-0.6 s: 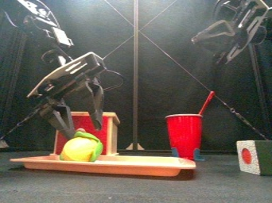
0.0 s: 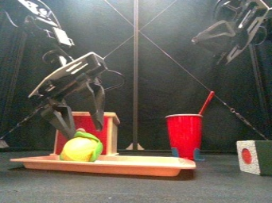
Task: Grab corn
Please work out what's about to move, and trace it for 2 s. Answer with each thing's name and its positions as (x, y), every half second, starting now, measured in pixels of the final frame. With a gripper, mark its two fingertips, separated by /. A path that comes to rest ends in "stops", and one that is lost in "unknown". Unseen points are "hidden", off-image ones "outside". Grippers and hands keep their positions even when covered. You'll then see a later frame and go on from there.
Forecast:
yellow toy corn: (81, 147) (81, 147) (75, 146) (69, 146) (62, 147)
robot's left gripper: (77, 138)/(104, 122) (76, 143)/(105, 128) (75, 152)/(105, 137) (72, 156)/(102, 143) (70, 154)/(97, 141)

